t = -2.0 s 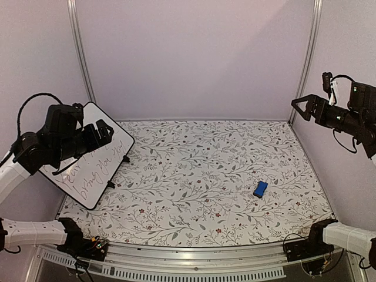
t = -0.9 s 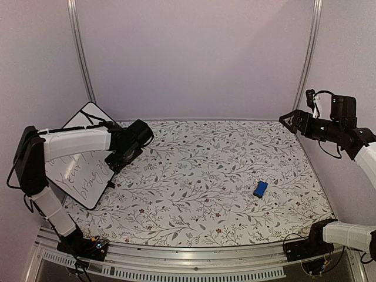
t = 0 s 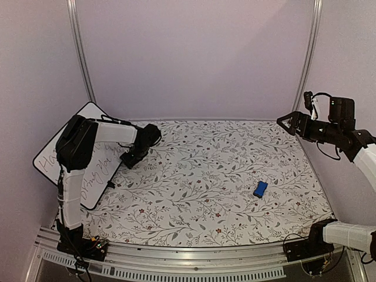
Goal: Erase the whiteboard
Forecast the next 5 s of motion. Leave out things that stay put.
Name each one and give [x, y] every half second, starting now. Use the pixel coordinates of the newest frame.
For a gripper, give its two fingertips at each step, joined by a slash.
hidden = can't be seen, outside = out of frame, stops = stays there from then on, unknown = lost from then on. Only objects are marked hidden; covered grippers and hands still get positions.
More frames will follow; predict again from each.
whiteboard with red writing: [88, 153] [88, 153] [88, 153] [88, 153] [88, 153] [88, 153] [93, 150] [116, 145] [138, 142] [158, 140] [170, 139]
robot's left gripper: [125, 164]/[134, 156] [127, 162]/[134, 156] [127, 162]/[133, 157] [126, 162]/[130, 158] [125, 162]/[129, 159] [126, 162]/[128, 160] [132, 163]/[134, 162] [150, 166]/[152, 165] [175, 169]/[176, 168] [195, 173]/[197, 172] [203, 174]/[213, 172]
robot's right gripper: [277, 121]/[291, 127] [275, 123]/[288, 128] [274, 123]/[288, 129] [273, 125]/[286, 130] stops

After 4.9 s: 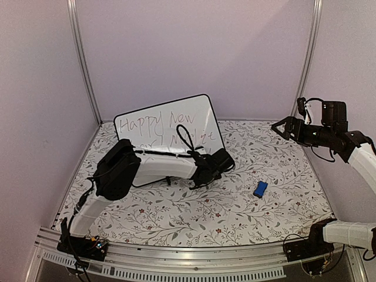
robot's left gripper: [203, 173]/[209, 171] [208, 174]/[232, 170] [156, 142]/[180, 137] [94, 132]/[112, 121] [94, 127]/[106, 116] [103, 120]/[109, 114] [110, 123]/[114, 120] stops
robot's right gripper: [272, 127]/[286, 133] [271, 128]/[286, 134] [267, 132]/[282, 136] [233, 155]/[251, 153] [210, 164]/[228, 160] [203, 168]/[219, 163] [206, 175]/[220, 169] [200, 172]/[213, 168] [201, 169]/[207, 166] [200, 169]/[205, 167] [199, 171]/[206, 169]

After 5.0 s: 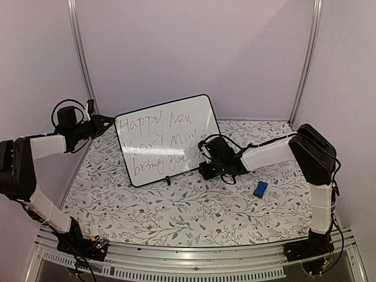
whiteboard with red writing: [170, 139] [170, 139] [170, 139] [170, 139] [171, 139] [171, 139] [171, 139] [171, 140] [172, 148] [173, 153] [173, 153]
robot's left gripper: [112, 122]/[114, 120] [109, 122]/[111, 121] [111, 123]/[113, 121] [114, 122]/[114, 122] [117, 123]/[117, 123] [117, 123]/[119, 121] [99, 119]/[106, 114] [96, 131]/[104, 124] [93, 128]/[101, 122] stops
robot's right gripper: [199, 171]/[206, 169] [199, 171]/[205, 169] [199, 172]/[205, 170] [199, 172]/[205, 170] [199, 172]/[205, 170] [199, 172]/[205, 170] [201, 170]/[203, 170] [201, 171]/[203, 170] [205, 182]/[207, 181] [208, 186]/[211, 185] [213, 183]/[235, 177]

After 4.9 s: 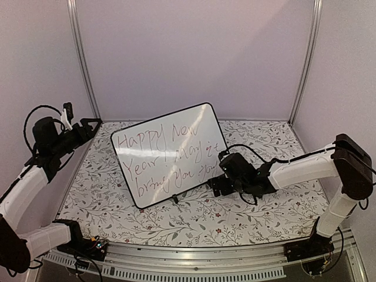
blue eraser: [260, 189] hidden [260, 189] [260, 189] [260, 189] [260, 189] [260, 189] [260, 189] hidden [223, 152] [207, 135]
robot's left gripper: [92, 127]/[101, 121] [92, 127]/[101, 120] [93, 126]/[101, 120] [93, 127]/[101, 120] [93, 127]/[101, 121] [93, 128]/[101, 121] [93, 128]/[101, 121] [93, 128]/[101, 121] [93, 128]/[101, 121] [94, 128]/[102, 121] [100, 134]/[109, 128]
robot's right gripper: [211, 185]/[233, 178] [239, 181]/[259, 185] [257, 181]/[275, 191] [252, 179]/[268, 187] [253, 181]/[267, 188] [252, 182]/[264, 189] [254, 183]/[263, 188] [255, 185]/[262, 189] [255, 180]/[260, 182] [224, 152]/[229, 151] [206, 137]/[209, 134]

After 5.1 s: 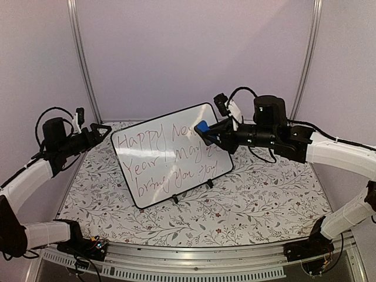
whiteboard with red writing: [173, 153] [173, 153] [173, 155] [172, 159] [171, 161] stops
blue eraser: [204, 133] [197, 140] [199, 142] [199, 142] [197, 139] [170, 143] [164, 155] [163, 152] [163, 149] [166, 146] [170, 144]
robot's left gripper: [102, 135]/[111, 128] [112, 138]/[117, 134] [113, 140]/[114, 139] [118, 150]/[120, 148] [114, 146]/[124, 138] [118, 138]/[129, 133] [124, 140]/[131, 138] [128, 142]/[131, 141] [129, 143]/[132, 142] [128, 144]/[132, 143] [125, 143]/[130, 141]
robot's right gripper: [203, 135]/[206, 132] [196, 142]/[199, 138] [198, 145]/[200, 141] [198, 145]/[201, 141] [196, 143]/[199, 139] [170, 142]/[173, 139] [163, 157]/[167, 153] [160, 157]/[165, 153] [158, 148]/[163, 144] [162, 149]/[167, 145] [168, 145]/[173, 143]

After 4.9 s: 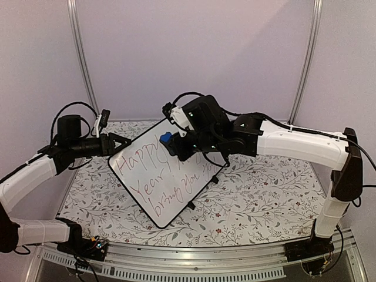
blue eraser: [169, 143] [173, 147] [171, 151] [160, 158] [147, 161] [138, 162] [133, 166] [132, 169] [131, 171] [128, 169] [126, 167]
robot's left gripper: [125, 143]/[130, 142] [125, 145]/[131, 143] [124, 146]/[131, 144] [126, 147]/[131, 145] [128, 147]/[130, 146] [130, 146]/[130, 146] [130, 146]/[130, 146] [130, 146]/[130, 146] [132, 147]/[132, 147] stops
robot's right gripper: [167, 145]/[172, 142] [175, 150]/[179, 147] [171, 152]/[175, 149] [155, 159]/[158, 154] [147, 165]/[151, 160] [138, 166]/[143, 163] [132, 169]/[136, 165] [131, 172]/[135, 169] [130, 173]/[134, 169] [127, 173]/[132, 169] [126, 171]/[130, 167]

